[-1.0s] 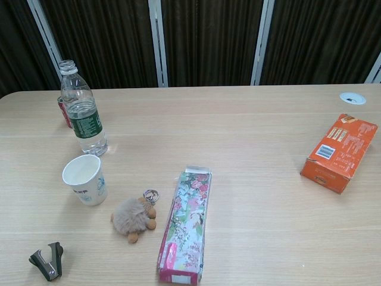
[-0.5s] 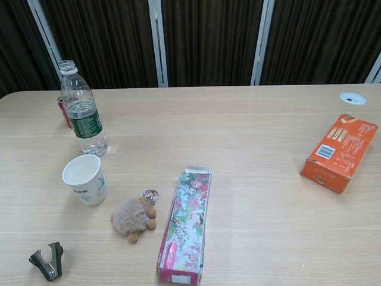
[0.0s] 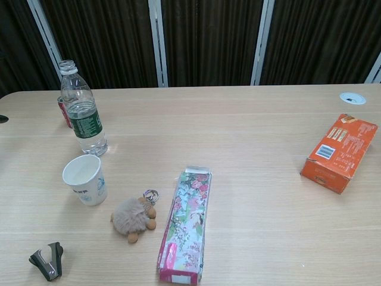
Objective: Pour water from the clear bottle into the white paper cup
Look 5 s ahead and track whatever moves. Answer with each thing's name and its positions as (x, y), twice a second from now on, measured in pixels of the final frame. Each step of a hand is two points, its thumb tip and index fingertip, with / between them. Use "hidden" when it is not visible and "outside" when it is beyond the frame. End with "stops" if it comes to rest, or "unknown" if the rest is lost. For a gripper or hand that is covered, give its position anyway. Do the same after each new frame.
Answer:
clear water bottle with green label: (83, 112) (83, 112) (84, 112) (86, 112) (89, 111) (83, 106) (64, 95) (36, 112) (32, 130) (35, 135) (38, 134)
five-fingered robot hand: (8, 119)/(5, 55) (45, 121)/(40, 72) (86, 130)/(78, 89) (102, 130)/(96, 99) (108, 122)/(109, 102) (102, 110)/(103, 103) (83, 105)/(87, 95) (52, 128)/(60, 105) (44, 149)/(52, 116) (42, 153)/(56, 121) (42, 151)/(61, 122)

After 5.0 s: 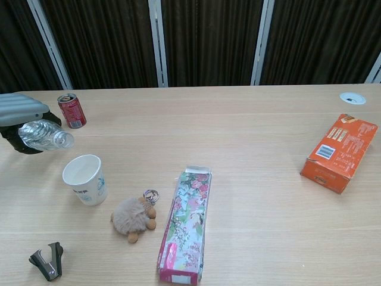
clear water bottle with green label: (38, 134) (40, 132) (39, 131) (39, 131) (41, 131) (45, 122) (50, 106) (57, 103) (64, 114) (67, 120) (65, 123)
five-fingered robot hand: (42, 151)/(61, 122) (42, 149)/(63, 119) (39, 148)/(63, 117) (38, 147)/(63, 116) (43, 148)/(65, 116) (55, 139)/(67, 112) (69, 117)/(73, 103) (78, 108)/(79, 99) (85, 120)/(86, 111) (88, 127)/(92, 121) (85, 135)/(84, 102)

